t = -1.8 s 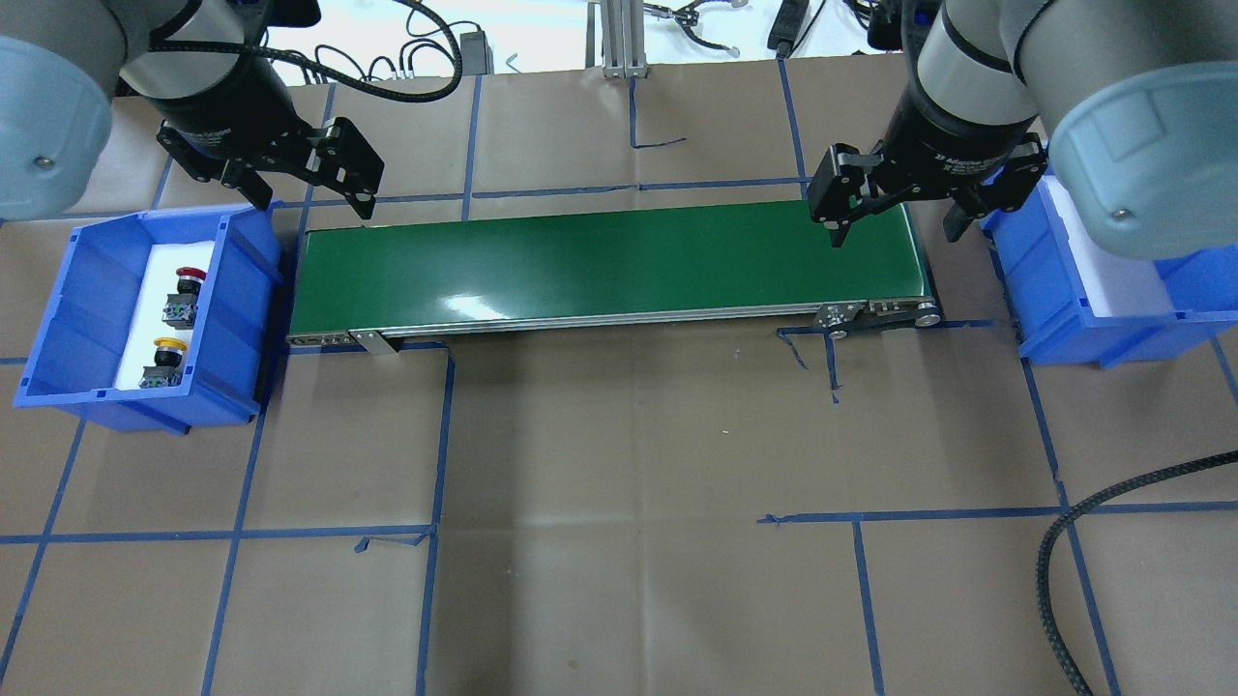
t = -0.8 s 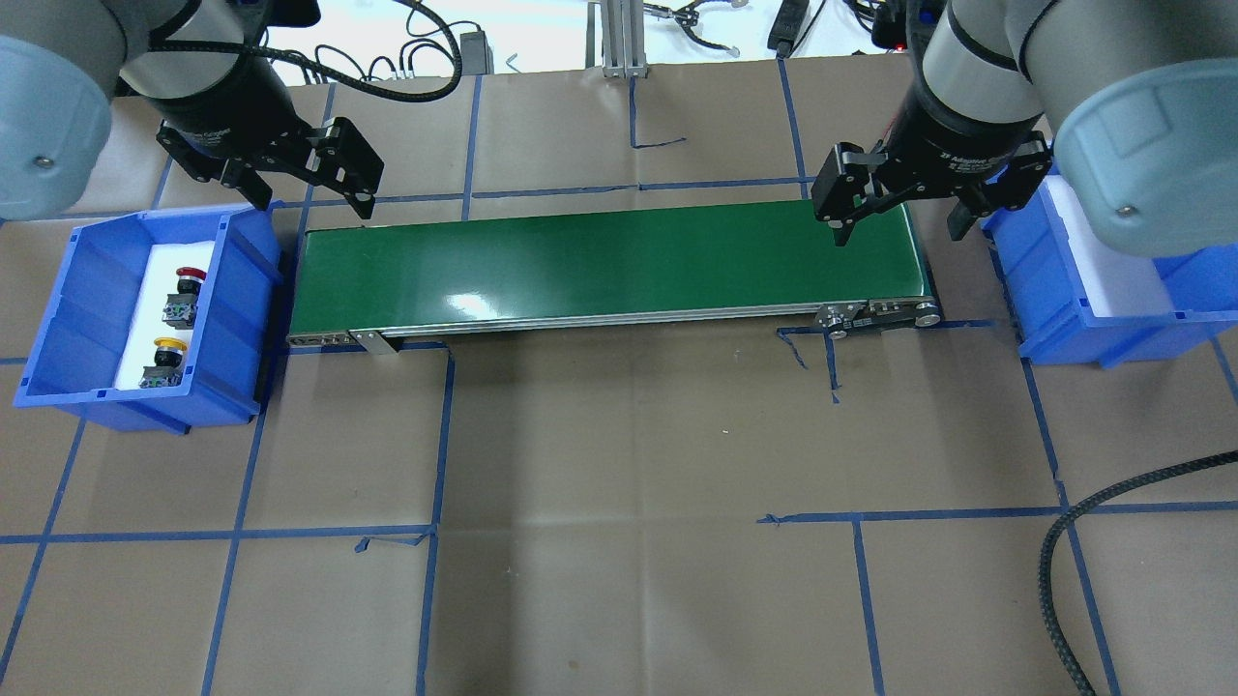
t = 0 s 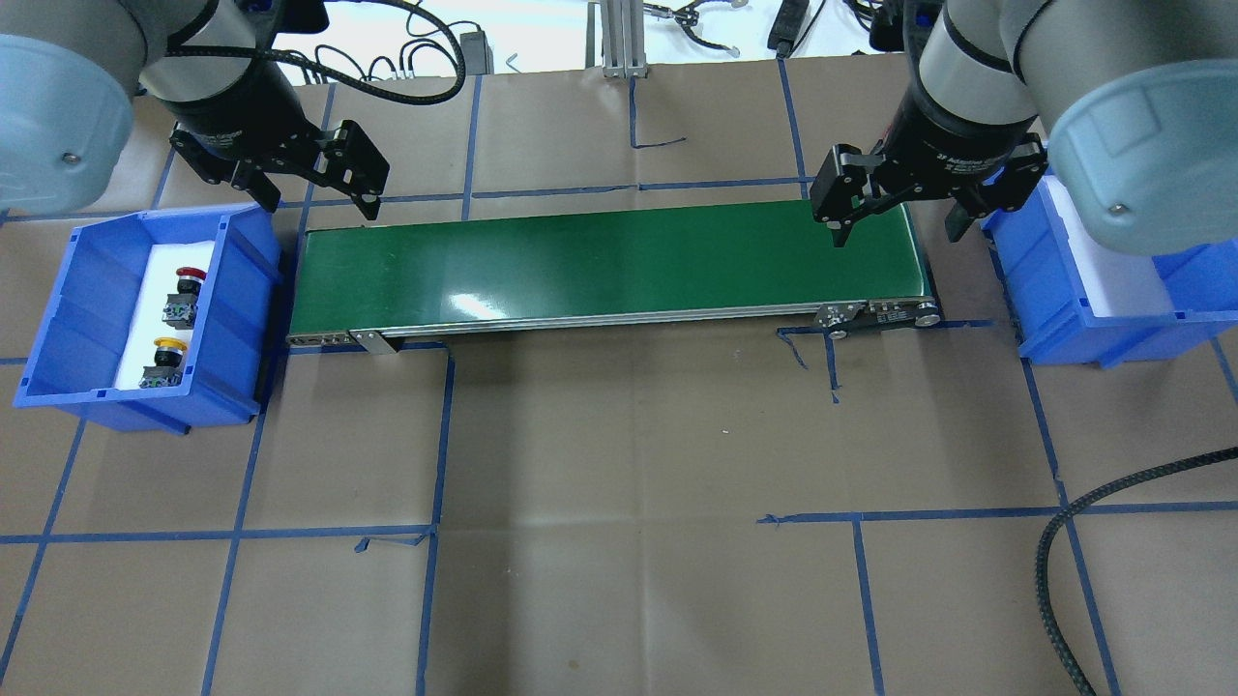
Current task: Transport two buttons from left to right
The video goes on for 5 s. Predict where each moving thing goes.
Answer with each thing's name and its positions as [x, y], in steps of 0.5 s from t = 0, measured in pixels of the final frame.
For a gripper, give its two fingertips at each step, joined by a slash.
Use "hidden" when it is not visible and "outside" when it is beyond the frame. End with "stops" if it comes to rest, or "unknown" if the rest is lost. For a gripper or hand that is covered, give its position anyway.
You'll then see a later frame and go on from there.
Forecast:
yellow-capped push button: [164, 363] [164, 363] [164, 363] [164, 363] [164, 363] [159, 362] [157, 361] [163, 363] [163, 363] [141, 355] [98, 335]
robot's left gripper: [275, 196]/[368, 204] [126, 204]/[216, 200] outside/[59, 261] [26, 306]/[104, 298] [66, 319]/[140, 316] [91, 325]/[158, 326] [120, 336]/[184, 337] [130, 342]/[192, 342] [146, 345]/[187, 345] [150, 340]/[173, 340] [73, 289]/[99, 288]

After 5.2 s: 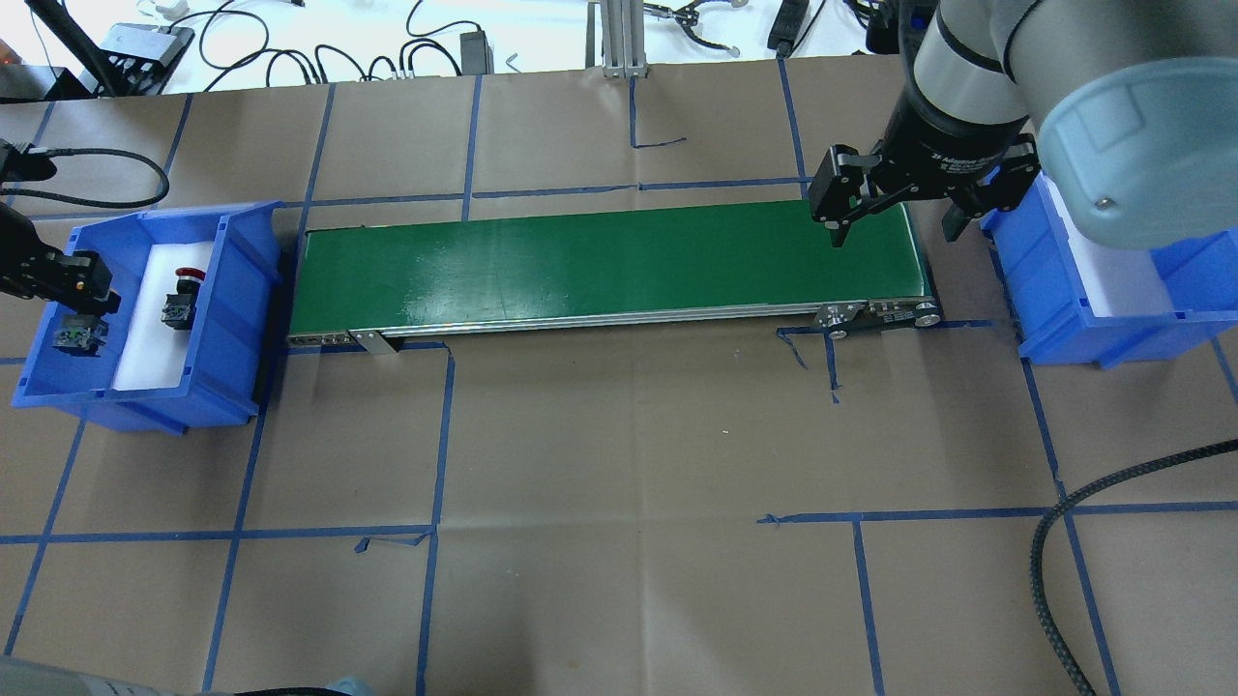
yellow-capped push button: [83, 327] [148, 240] [272, 217] [375, 256] [379, 269] [387, 269] [405, 269] [421, 268] [435, 267] [451, 266] [470, 265]
robot's left gripper: [50, 256]/[77, 256] [172, 189]/[199, 188] [322, 202]/[349, 200] [368, 235]/[393, 233] [365, 248]/[389, 246] [361, 246]/[392, 243] [315, 211]/[388, 203] [234, 160]/[318, 153] [102, 169]/[184, 168] [18, 222]/[97, 220] [44, 248]/[119, 247]

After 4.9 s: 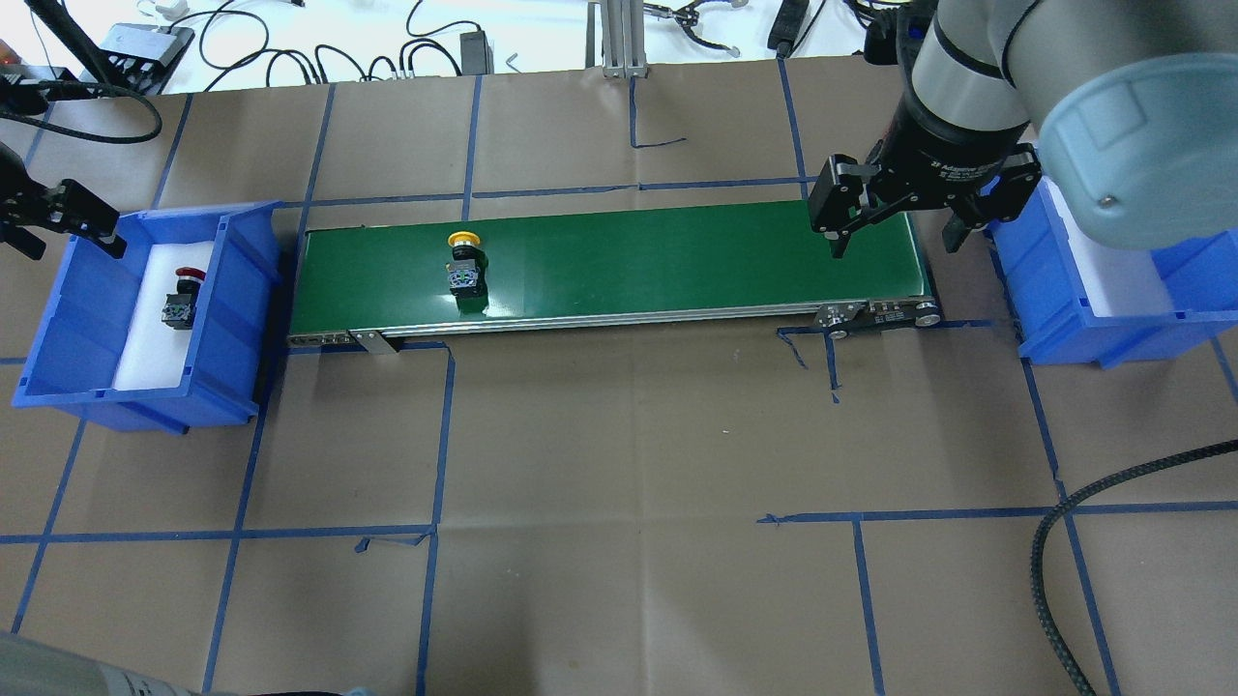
yellow-capped push button: [466, 265] [483, 265] [502, 263] [519, 261] [538, 260] [555, 259] [569, 258] [586, 257] [606, 256] [623, 254] [648, 253]
red-capped push button: [182, 298] [182, 298] [182, 298] [182, 298] [182, 298] [182, 297] [179, 288] [190, 260] [211, 219] [262, 201] [348, 248]
robot's left gripper: [35, 242]/[111, 241] [77, 266]/[149, 266] [112, 288]/[179, 288] [130, 300]/[195, 300] [138, 298]/[198, 299] [156, 293]/[193, 293] [159, 280]/[188, 280] [108, 243]/[139, 242] [153, 191]/[187, 190] [288, 201]/[321, 199] [333, 245]/[364, 242]

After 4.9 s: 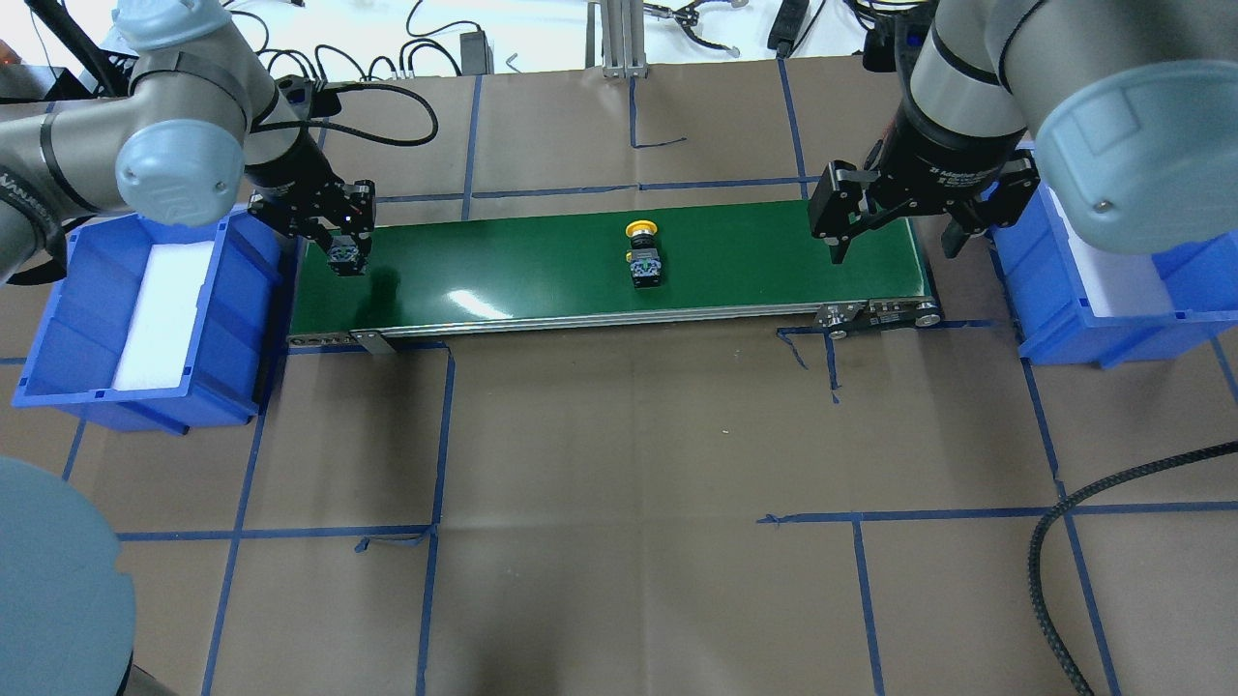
yellow-capped push button: [644, 253] [663, 252] [674, 251] [698, 250] [715, 248] [735, 247] [752, 246] [766, 246] [794, 246] [826, 243] [928, 197]
red-capped push button: [346, 246] [353, 258] [356, 264] [375, 269] [390, 271] [408, 269] [426, 269] [441, 269] [465, 267] [484, 265] [503, 263]
robot's left gripper: [329, 241]/[361, 238] [337, 253]/[367, 251] [338, 264]/[369, 261] [309, 248]/[375, 242] [272, 210]/[349, 203] [255, 221]/[346, 213] [255, 236]/[352, 231] stops
robot's right gripper: [840, 253]/[944, 248] [839, 252]/[941, 247] [824, 224]/[921, 219] [809, 176]/[901, 172] [791, 162]/[875, 158] [770, 183]/[844, 180] [757, 198]/[829, 196] [748, 229]/[818, 229] [758, 255]/[826, 255] [797, 268]/[830, 268] [865, 224]/[901, 226]

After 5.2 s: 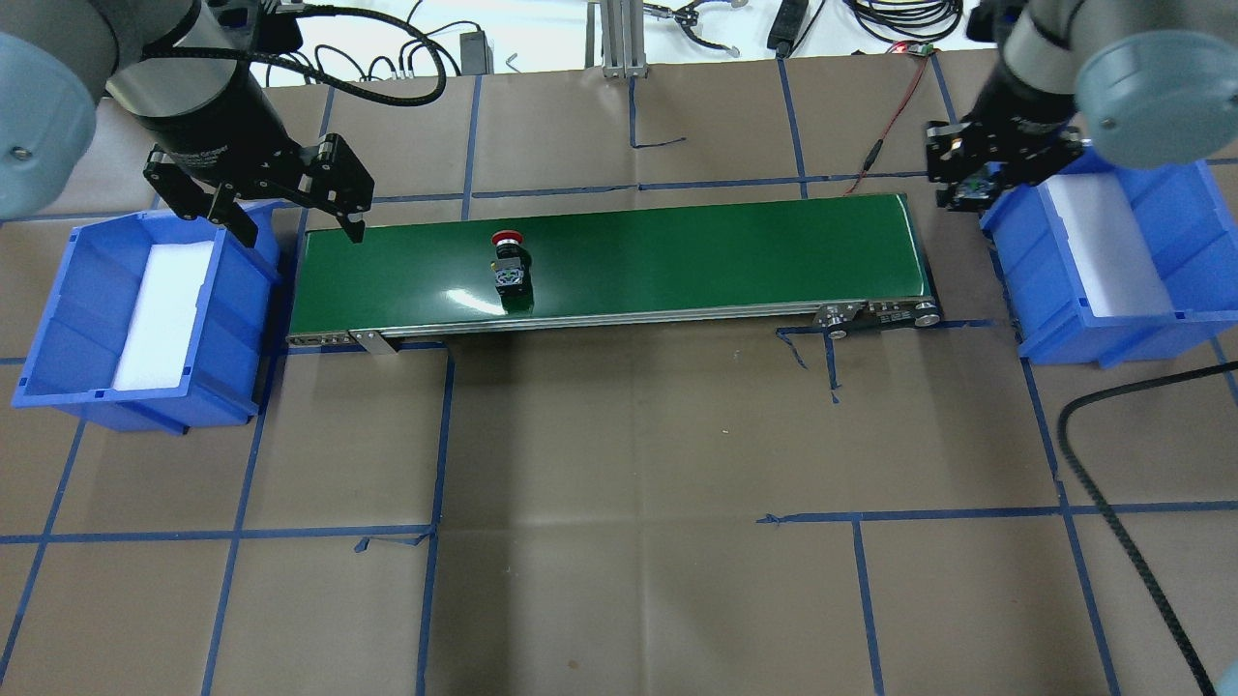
yellow-capped push button: [969, 178] [1165, 195] [1146, 243] [1129, 264] [1104, 286] stops
red-capped push button: [511, 263] [527, 263] [543, 261] [553, 261] [575, 261] [590, 259] [604, 257] [622, 255] [633, 255] [654, 254] [673, 253]
robot's right gripper: [949, 198]/[987, 200] [1149, 213]/[1188, 214] [1137, 259]/[1171, 259] [1102, 296]/[1135, 296] [1089, 307]/[1120, 307] [1074, 298]/[1136, 297] [1108, 238]/[1189, 232] [1148, 183]/outside [1023, 151]/[1113, 147] [895, 170]/[985, 173] [851, 190]/[938, 190]

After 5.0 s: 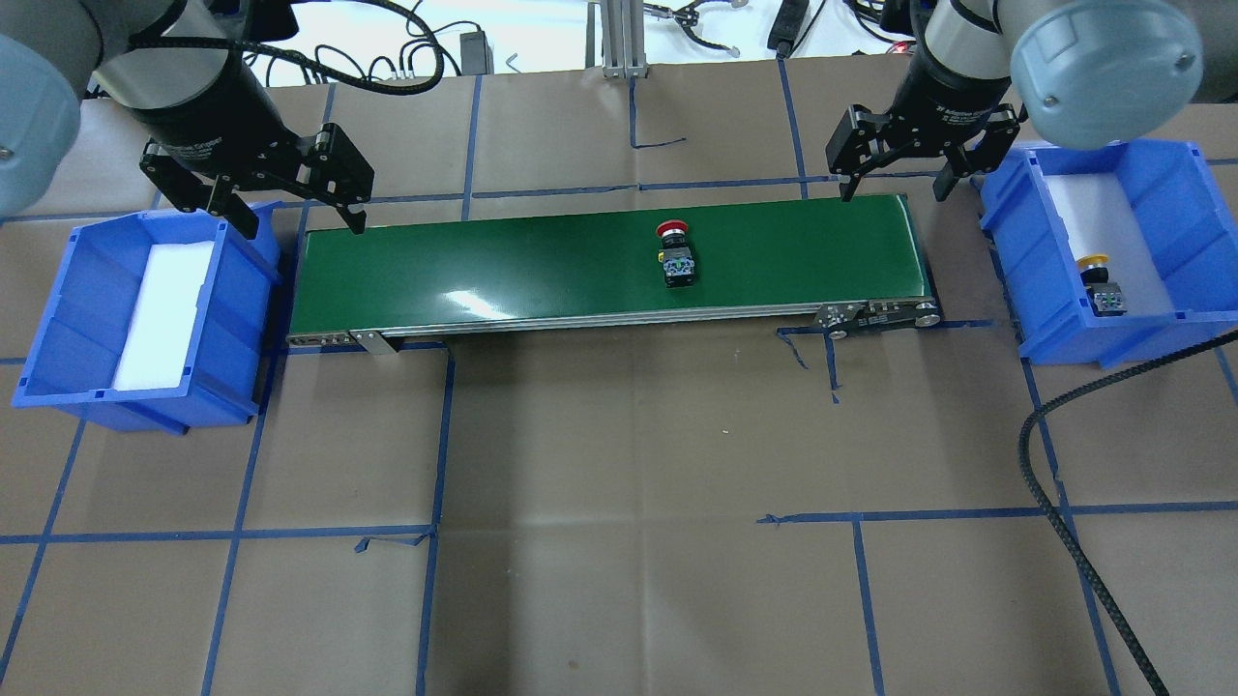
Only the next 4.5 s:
red-capped push button: [675, 253] [688, 252] [700, 251] [721, 251] [741, 250] [758, 248] [772, 247] [787, 246] [813, 238] [839, 231]
robot's right gripper: [850, 191]/[937, 191] [840, 185]/[924, 185] [833, 191]/[914, 191] [817, 202]/[895, 202] [784, 214]/[861, 215] [771, 224]/[845, 226] [767, 226]/[839, 229] [764, 245]/[833, 248] [790, 260]/[823, 260] [839, 225]/[873, 225]

